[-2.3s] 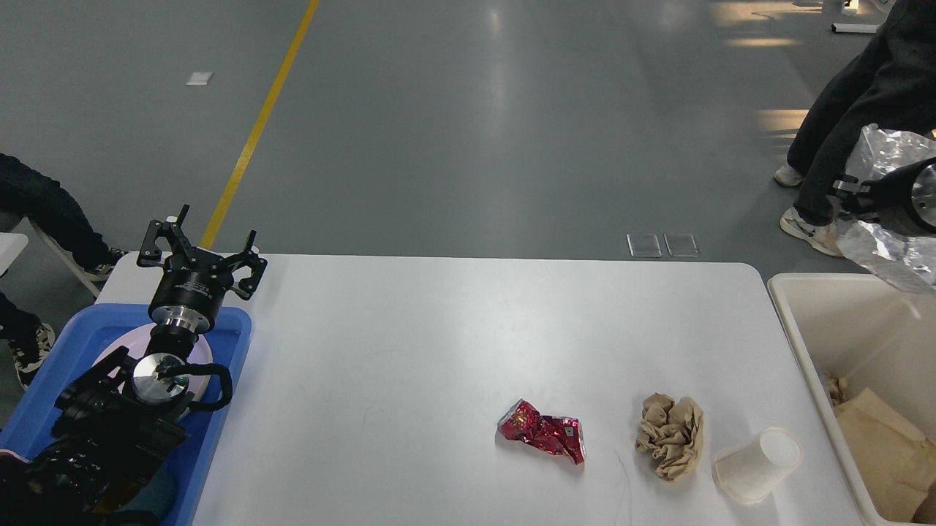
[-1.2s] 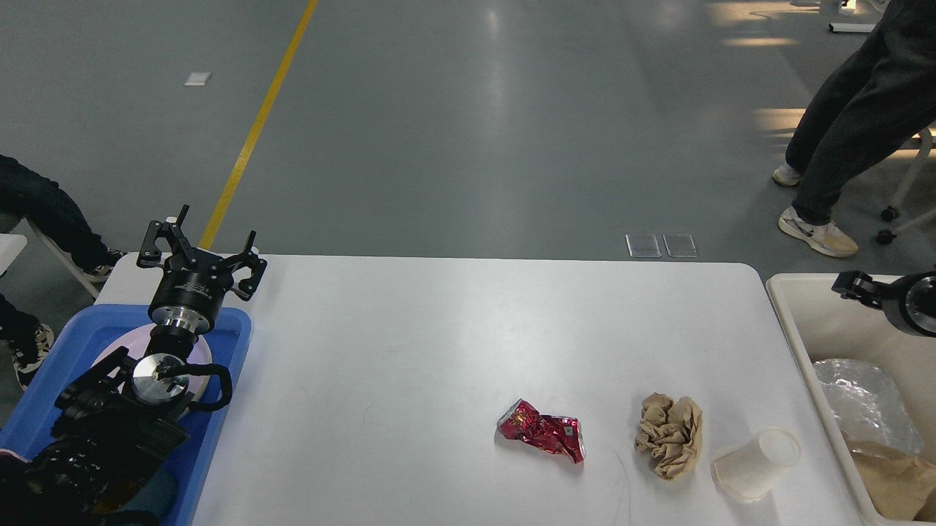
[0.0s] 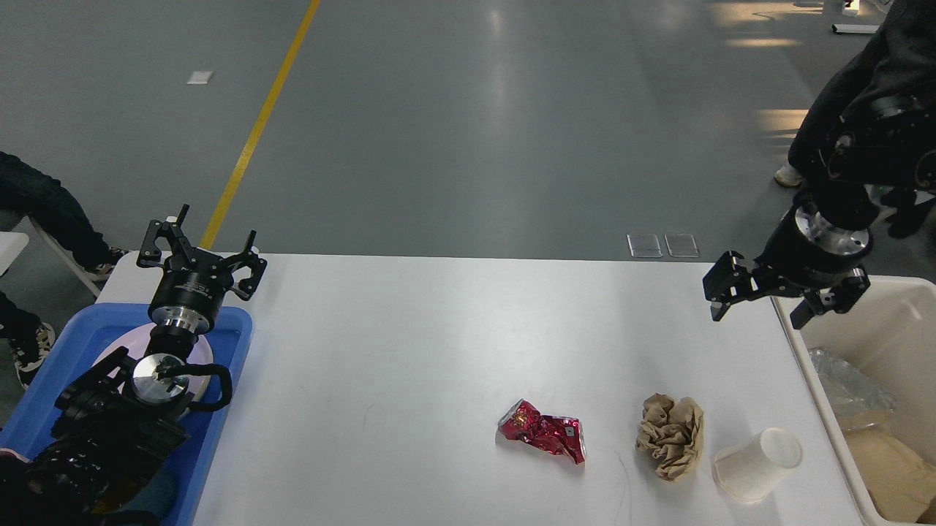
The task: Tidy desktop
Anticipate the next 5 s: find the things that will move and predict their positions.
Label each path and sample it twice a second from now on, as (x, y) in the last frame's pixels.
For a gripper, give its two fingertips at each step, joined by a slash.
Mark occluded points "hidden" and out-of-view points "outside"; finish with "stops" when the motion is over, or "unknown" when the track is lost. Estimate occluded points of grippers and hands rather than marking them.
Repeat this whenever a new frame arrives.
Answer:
crumpled brown paper: (670, 435) (670, 435) (670, 435) (675, 444) (675, 438) (672, 378) (766, 290) (859, 291) (892, 431) (882, 449) (882, 449)
robot's right gripper: (727, 335)/(801, 342) (702, 378)/(768, 390) (660, 396)/(722, 408) (665, 413)/(686, 417) (675, 418)/(675, 418) (669, 333)/(669, 333) (743, 162)/(743, 162) (933, 250)/(935, 251) outside (816, 255)/(888, 269) (736, 297)/(812, 297)

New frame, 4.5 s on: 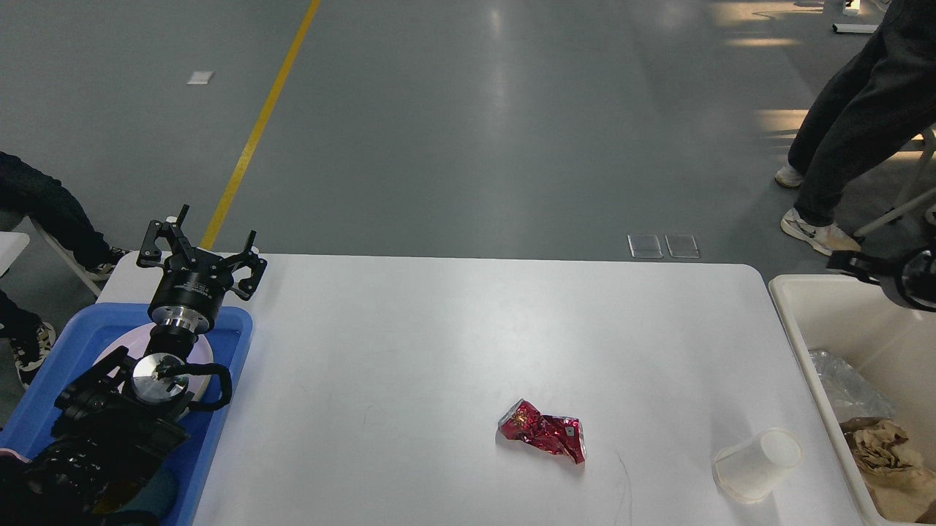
white paper cup: (756, 466) (756, 466) (756, 466) (756, 466) (756, 466) (756, 466) (756, 466) (759, 468) (768, 458) (772, 327) (844, 248)
robot's right gripper: (817, 256)/(889, 270) (736, 297)/(812, 297) (770, 341)/(852, 346) (770, 428)/(848, 442) (755, 443)/(829, 460) (746, 448)/(817, 466) (743, 443)/(810, 462) (768, 458)/(780, 461) (778, 455)/(778, 455) (767, 247)/(767, 247) (902, 242)/(904, 243)

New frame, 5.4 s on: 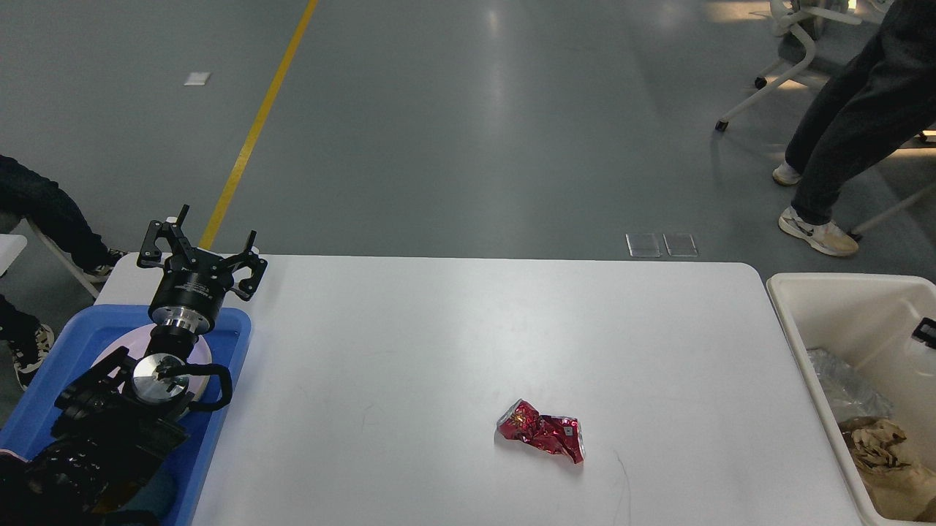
crumpled brown paper: (882, 449) (885, 469) (885, 469) (885, 469) (885, 469) (885, 469) hidden hidden hidden (885, 469) (885, 469)
crushed red can: (543, 431) (543, 431) (543, 431) (543, 431) (543, 431) (543, 431) (543, 431) (547, 434) (557, 426) (662, 240) (832, 161)
robot's right gripper: (922, 338)/outside (865, 334)/(933, 364) (686, 253)/(752, 260) (604, 311)/(669, 291) (549, 377)/(603, 346) (535, 439)/(576, 398) (530, 450)/(563, 412) (540, 431)/(558, 411) (553, 421)/(556, 417) (652, 232)/(660, 230) (851, 157)/(862, 159)

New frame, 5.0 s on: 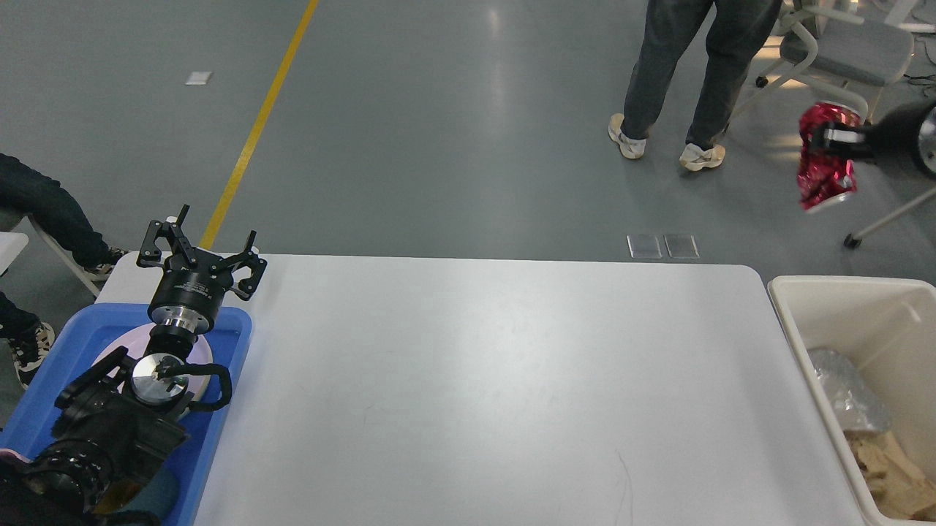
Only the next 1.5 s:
crushed red can: (826, 156) (896, 290) (842, 392) (842, 392)
robot's right gripper: (843, 154)/(854, 156) outside (902, 222)/(931, 275) (803, 122)/(762, 170)

